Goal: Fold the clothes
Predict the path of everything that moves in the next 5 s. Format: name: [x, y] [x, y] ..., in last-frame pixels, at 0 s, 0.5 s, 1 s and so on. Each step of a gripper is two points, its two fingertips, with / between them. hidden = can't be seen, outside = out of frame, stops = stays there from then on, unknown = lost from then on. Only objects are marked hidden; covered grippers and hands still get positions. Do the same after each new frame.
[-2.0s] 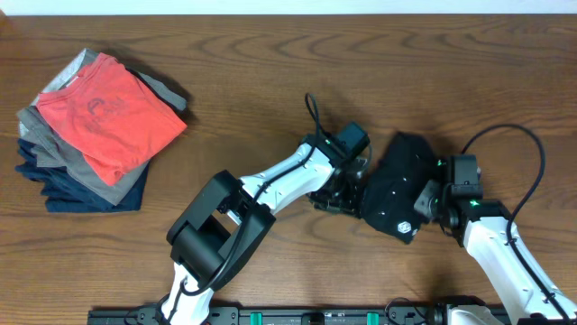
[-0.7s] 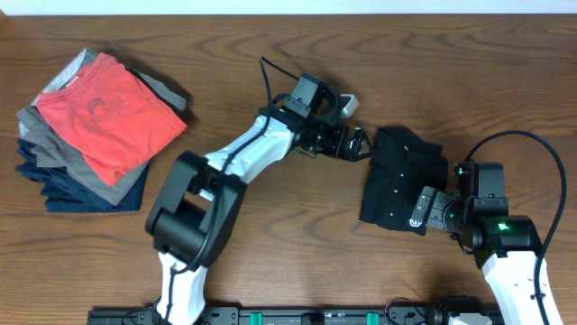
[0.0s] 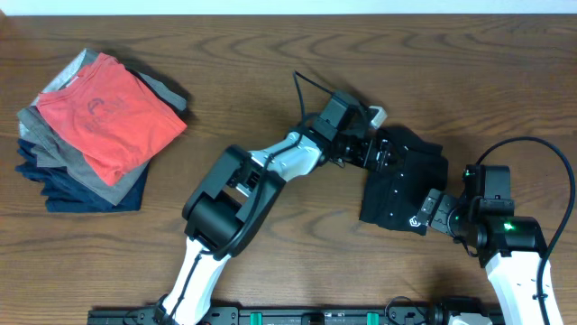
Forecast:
black shirt with white logo: [403, 181] [332, 142] [261, 103] [194, 74] [146, 84] [107, 92] stops
robot's left gripper: [377, 154]/[403, 163] [392, 161]/[394, 161] [319, 101]/[321, 101] [157, 49]/[159, 49] [80, 61]/[82, 60] [51, 97]/[67, 82] [7, 69]/[44, 40] [92, 92]/[124, 69] [125, 81]/[156, 65] [124, 78]/[154, 62] [182, 108]/[220, 97]
robot's right gripper: [424, 205]/[467, 225] [424, 206]/[467, 226] [426, 205]/[469, 225] [427, 203]/[470, 223] [427, 200]/[470, 220] [427, 200]/[470, 220] [427, 201]/[470, 221] [427, 201]/[470, 221] [427, 200]/[470, 220] [427, 199]/[470, 219] [411, 191]/[451, 208]

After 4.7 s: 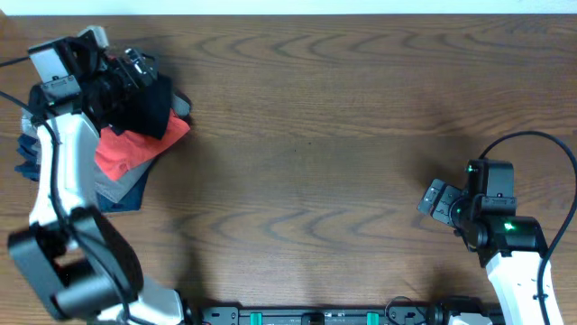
robot's left gripper: [128, 75]/[159, 59] [195, 154]/[236, 144] [184, 186]/[229, 179] [151, 189]/[204, 188] [150, 208]/[202, 206] stops
robot's right gripper: [427, 192]/[469, 212] [404, 197]/[444, 213] [410, 191]/[452, 207] [440, 191]/[487, 207] [442, 194]/[489, 210] [441, 195]/[488, 211] [434, 187]/[485, 190] [429, 175]/[480, 173] [425, 180]/[473, 181] stops

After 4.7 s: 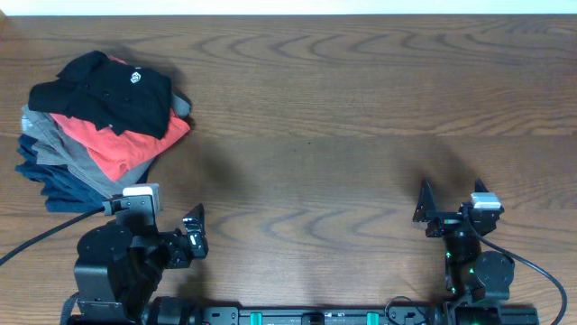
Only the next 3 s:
robot's left gripper: [150, 208]/[202, 207] [141, 219]/[195, 215] [149, 213]/[197, 207] [153, 187]/[199, 182] stops

